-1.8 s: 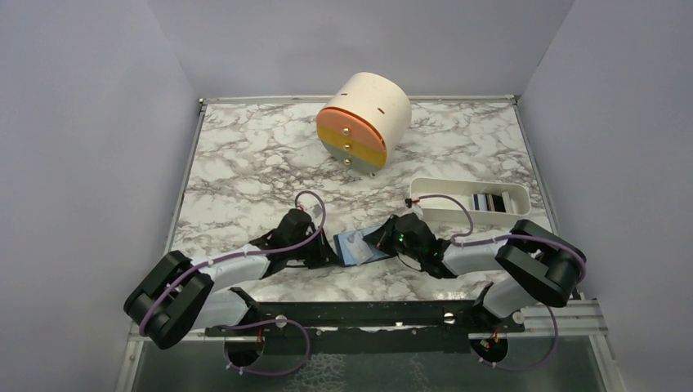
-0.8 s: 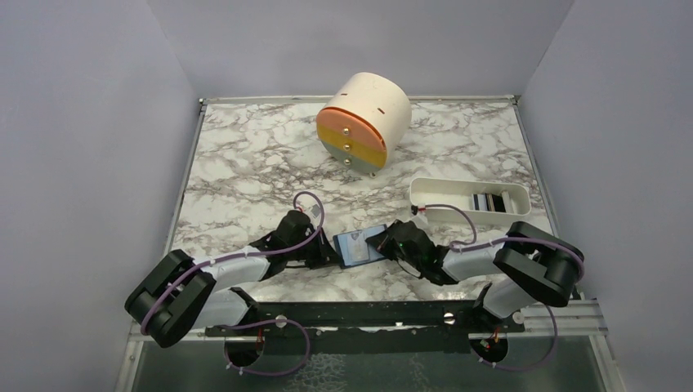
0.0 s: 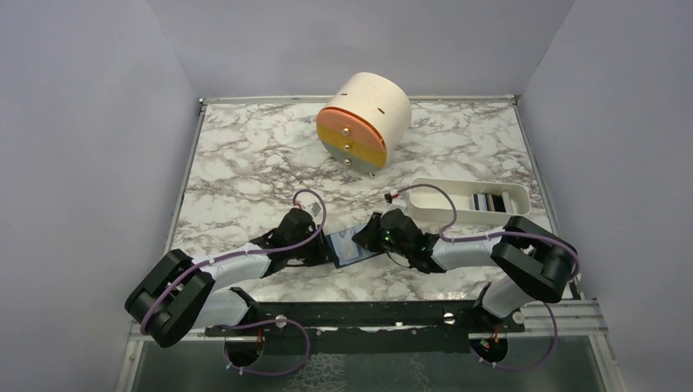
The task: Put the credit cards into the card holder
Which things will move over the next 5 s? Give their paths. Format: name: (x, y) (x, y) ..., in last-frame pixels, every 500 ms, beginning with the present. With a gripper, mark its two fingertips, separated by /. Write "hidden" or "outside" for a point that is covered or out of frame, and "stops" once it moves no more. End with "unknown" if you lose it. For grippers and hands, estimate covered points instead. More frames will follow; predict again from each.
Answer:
robot's left gripper: (338, 258)/(338, 258) (331, 251)/(342, 249) (322, 229)/(348, 232) (317, 231)/(343, 238) stops
robot's right gripper: (353, 237)/(356, 238) (353, 219)/(364, 218) (403, 175)/(422, 172) (472, 170)/(492, 169) (487, 194)/(505, 192) (496, 202)/(510, 201) (503, 199)/(509, 199) (503, 197)/(511, 197) (506, 201)/(510, 201) (512, 192)/(513, 192) (504, 185)/(505, 185)

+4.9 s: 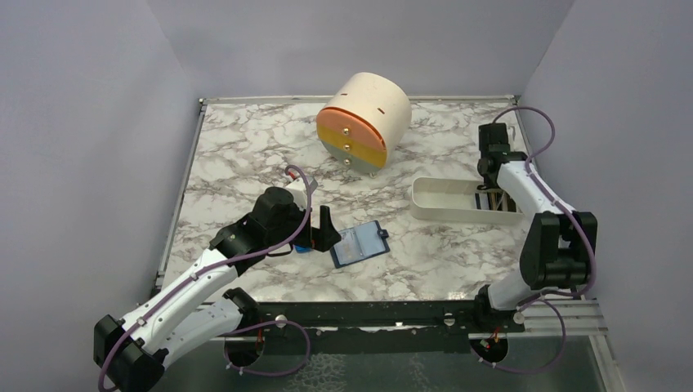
robot's right gripper: (506, 186)/(507, 186) (498, 194)/(499, 194) (492, 201)/(497, 201) (497, 195)/(499, 195) (493, 183)/(497, 184) (456, 192)/(464, 193) (413, 204)/(420, 202) (425, 189)/(445, 185) (461, 187)/(486, 185) (483, 199)/(508, 199) (484, 193)/(498, 193)

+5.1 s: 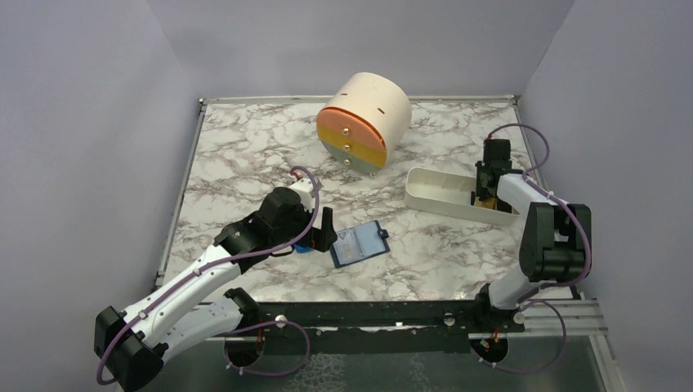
robot's right gripper: (485, 193)/(493, 193) (494, 183)/(495, 183) (476, 196)/(505, 200) (490, 201)/(505, 202) (500, 192)/(505, 193) (497, 192)/(498, 192) (493, 196)/(500, 197) (498, 190)/(501, 190) (490, 191)/(495, 192) (489, 190)/(495, 191) (496, 191)/(502, 192)

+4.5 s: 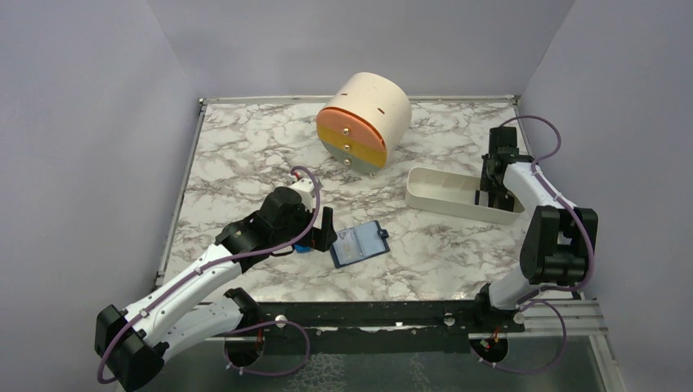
black credit card: (492, 199) (492, 199) (489, 199) (484, 198) (481, 198) (481, 197) (479, 197) (481, 198) (481, 197) (481, 196) (477, 201)
robot's right gripper: (489, 190)/(495, 191) (496, 191)/(502, 192) (489, 189)/(491, 189) (481, 187)/(484, 188) (478, 190)/(480, 191) (472, 184)/(487, 194) (475, 193)/(484, 199) (488, 189)/(489, 190) (469, 183)/(475, 186) (434, 176)/(439, 176) (406, 210)/(410, 209)

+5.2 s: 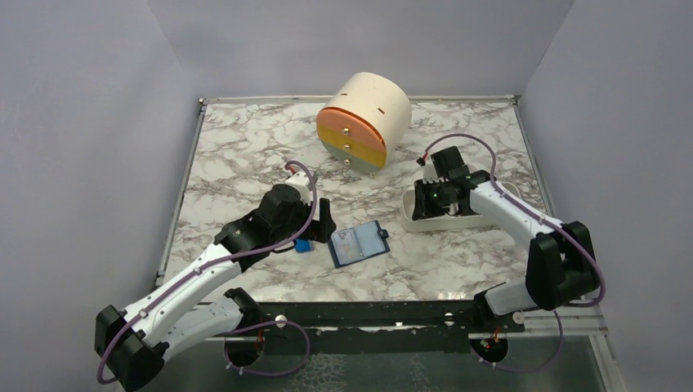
white oblong tray: (461, 207) (461, 208) (460, 205) (458, 199) (456, 196) stops
black credit card: hidden (497, 206) (497, 203) (495, 201) (490, 199) (486, 198) (486, 193) (466, 189) (416, 197) (397, 207) (381, 217)
black credit card: (474, 206) (473, 206) (472, 204) (470, 200) (460, 198) (450, 197) (447, 196) (447, 196) (447, 196) hidden hidden
gold credit card: hidden (492, 206) (490, 204) (488, 201) (482, 199) (475, 198) (472, 197) (472, 197) hidden hidden hidden
robot's left gripper: (308, 219)/(334, 225) (304, 214)/(331, 224) (305, 217)/(334, 228) (305, 217)/(334, 230) (305, 218)/(334, 230) (305, 218)/(334, 230) (305, 218)/(334, 230) (305, 219)/(333, 228) (332, 236)/(352, 236) (357, 231)/(366, 229) (368, 220)/(374, 219)
robot's right gripper: (414, 218)/(418, 218) (447, 187)/(464, 185) (472, 197)/(492, 194) (482, 198)/(499, 197) (491, 193)/(493, 193) (479, 190)/(481, 190) (485, 185)/(486, 185) (475, 181)/(476, 181) (416, 189)/(417, 189) (387, 206)/(387, 206) (383, 208)/(383, 208)

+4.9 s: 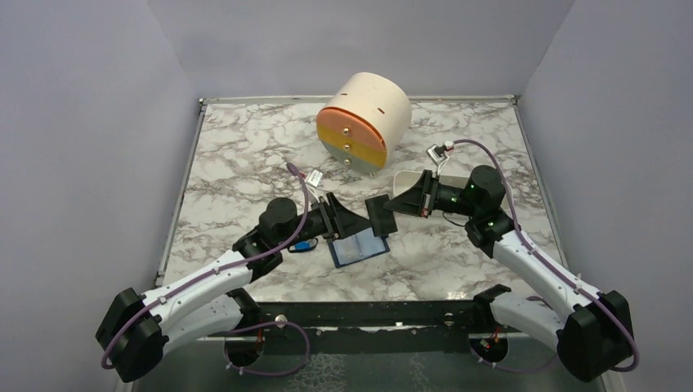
black credit card: (381, 215) (379, 223) (359, 229) (343, 236) (346, 241) (347, 244) (348, 250) stops
robot's left gripper: (364, 223)/(372, 222) (373, 215)/(373, 215) (356, 228)/(356, 228) (341, 230)/(341, 230) (344, 235)/(344, 235) (346, 238)/(346, 238) (346, 243)/(346, 243) stops
robot's right gripper: (384, 206)/(384, 206) (381, 214)/(381, 214) (387, 216)/(394, 215) (377, 235)/(389, 232) (374, 233)/(387, 229) (386, 235)/(388, 234) (393, 243)/(395, 242) stops

